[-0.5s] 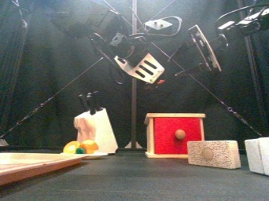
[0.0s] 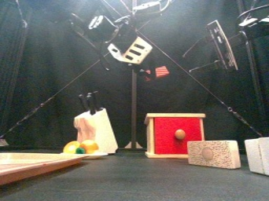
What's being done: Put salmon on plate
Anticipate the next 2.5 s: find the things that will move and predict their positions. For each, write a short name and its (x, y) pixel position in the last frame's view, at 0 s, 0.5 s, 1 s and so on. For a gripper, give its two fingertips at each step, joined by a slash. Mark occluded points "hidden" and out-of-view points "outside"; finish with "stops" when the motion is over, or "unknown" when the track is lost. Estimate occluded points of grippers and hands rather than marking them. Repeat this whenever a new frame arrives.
red striped toy salmon: (156, 73) (115, 71) (74, 68) (41, 90) (30, 122) (32, 145)
left gripper: (153, 79)/(143, 78) (105, 77)/(105, 78) (57, 74)/(68, 78) (18, 97)/(36, 100) (5, 129)/(26, 127) (3, 138)/(32, 138)

